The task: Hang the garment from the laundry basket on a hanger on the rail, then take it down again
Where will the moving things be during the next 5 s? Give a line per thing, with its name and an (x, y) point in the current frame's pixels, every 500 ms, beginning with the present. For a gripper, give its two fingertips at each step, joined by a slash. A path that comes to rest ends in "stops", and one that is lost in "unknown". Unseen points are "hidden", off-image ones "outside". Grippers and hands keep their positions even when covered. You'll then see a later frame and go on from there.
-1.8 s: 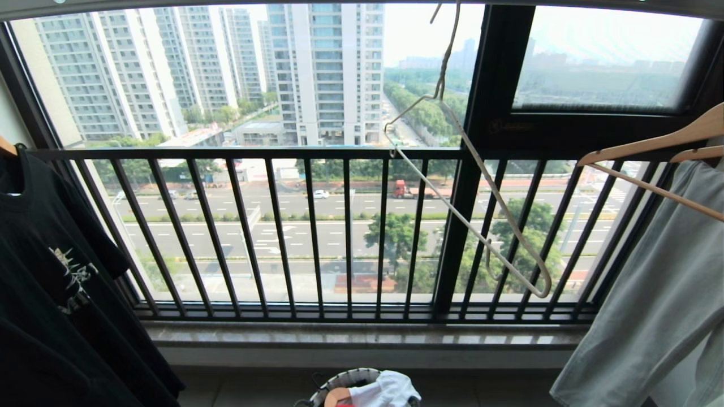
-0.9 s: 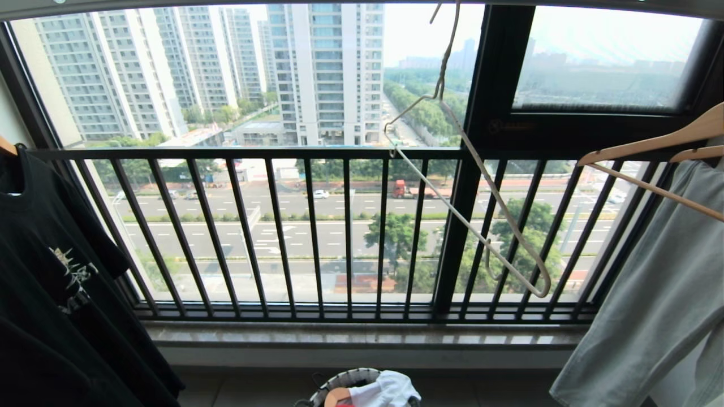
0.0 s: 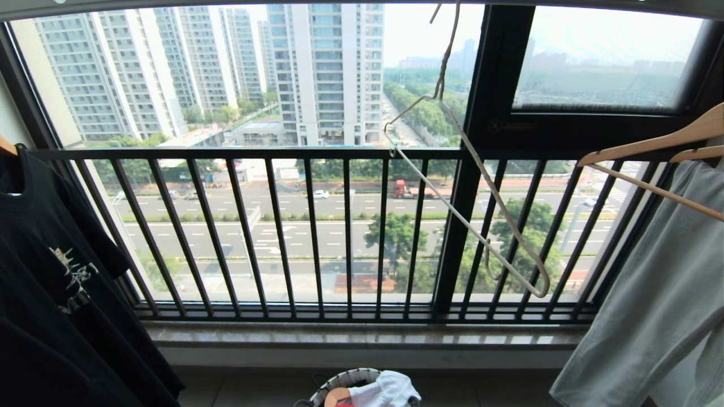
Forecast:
white wire hanger: (465, 167) (465, 167) (465, 167) (465, 167) (466, 167) (466, 167) (459, 163) (439, 151) (449, 149) (459, 148) (489, 154)
robot's right gripper: outside outside (723, 134)/(723, 134) (573, 134)/(574, 134) (474, 148)/(516, 142) (426, 188)/(494, 169) (419, 181)/(468, 162) (436, 174)/(439, 172) (441, 172)/(444, 171) (457, 158)/(460, 157) (481, 156)/(485, 155)

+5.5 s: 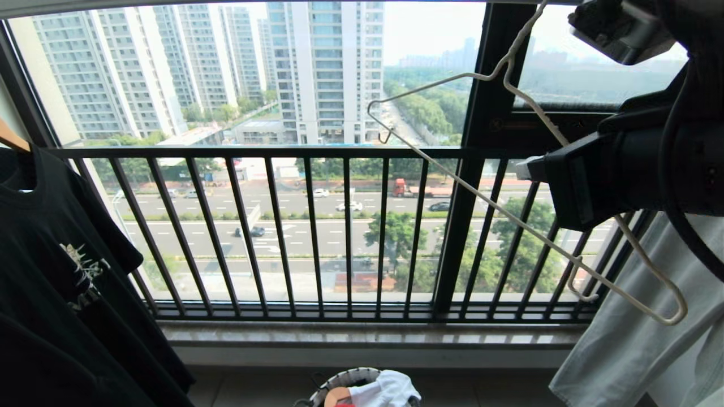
white wire hanger: (526, 163) (511, 232) (488, 281) (474, 301) (472, 308) (472, 308) (471, 302) stops
red shirt: (346, 404) (346, 404) (346, 404) (346, 404) (345, 404) (343, 404) (343, 402) (343, 398) (344, 391) (344, 384) (345, 378)
robot's right gripper: (522, 174)/(526, 172) (538, 247)/(541, 245) (490, 291)/(493, 290) (476, 307)/(478, 305) (473, 308)/(476, 307) (474, 309)/(476, 307) (473, 306)/(476, 305) stops

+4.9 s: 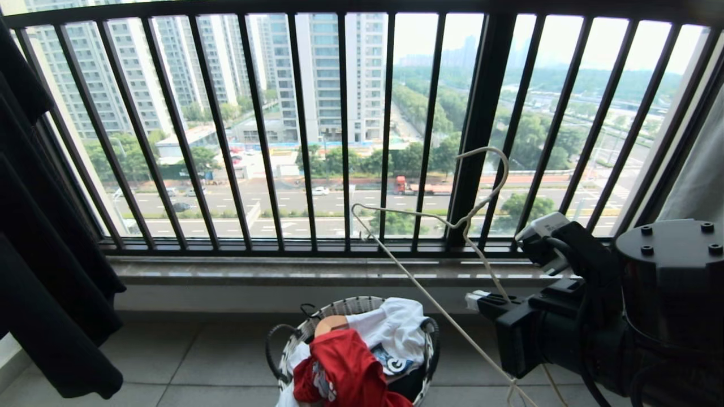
white wire hanger: (471, 301) (475, 292) (479, 289) (482, 287) (485, 283) (488, 279) (489, 277) (489, 277) (491, 277) (496, 273) (503, 266)
red shirt: (345, 378) (345, 378) (345, 378) (345, 378) (345, 376) (345, 371) (344, 365) (344, 359) (343, 354) stops
robot's right gripper: (473, 301)/(475, 300) (476, 295)/(478, 293) (480, 292)/(483, 291) (483, 294)/(485, 292) (485, 291)/(487, 289) (486, 289)/(489, 288) (488, 288)/(491, 286) (489, 288)/(491, 287) (489, 289)/(492, 287) (494, 290)/(496, 289) (498, 285)/(501, 283)

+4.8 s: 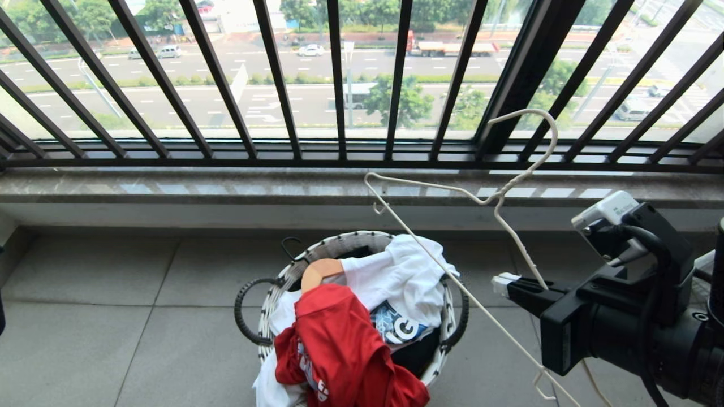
white wire hanger: (500, 270) (507, 260) (515, 250) (518, 243) (523, 232) (522, 226) stops
robot's left gripper: outside outside outside (19, 362)/(22, 363) (240, 301)/(242, 303) (333, 349)/(337, 353) (346, 351)/(379, 383) (343, 351)/(375, 382) (351, 353)/(353, 354) (320, 310)/(321, 312) (274, 280)/(277, 282)
robot's right gripper: (497, 287)/(500, 286) (501, 282)/(504, 280) (509, 276)/(512, 274) (511, 271)/(513, 269) (519, 258)/(521, 257) (516, 246)/(519, 245) stops

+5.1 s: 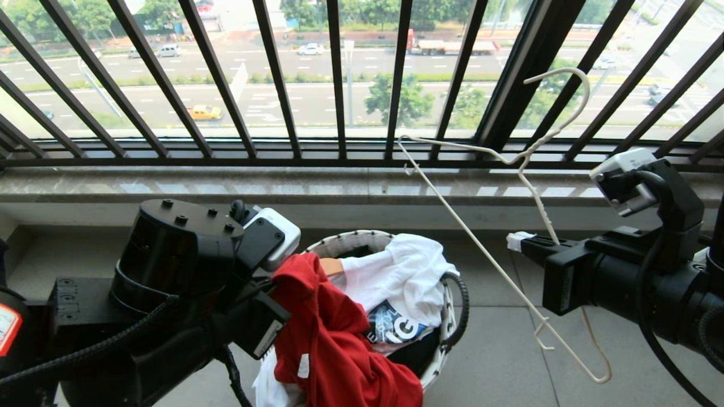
red shirt: (334, 340) (332, 353) (329, 354) stops
robot's left gripper: (275, 281)/(277, 282) (261, 323)/(263, 325) (244, 313)/(272, 343) (244, 323)/(270, 356) (250, 349)/(251, 351) (249, 328)/(258, 343) (249, 318)/(272, 358) (251, 293)/(283, 336) (237, 282)/(274, 328) (229, 273)/(269, 320) (215, 269)/(257, 316)

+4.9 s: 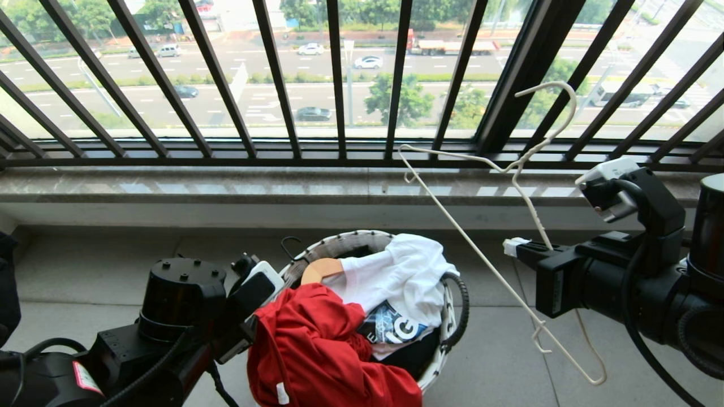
robot's left gripper: (216, 269)/(258, 316) (210, 274)/(252, 323) (217, 285)/(255, 338) (233, 283)/(270, 332) (233, 283)/(270, 330) (236, 276)/(274, 320) (237, 268)/(278, 309) (229, 260)/(272, 302) (235, 269)/(275, 312) (240, 276)/(278, 318) (242, 274)/(281, 314)

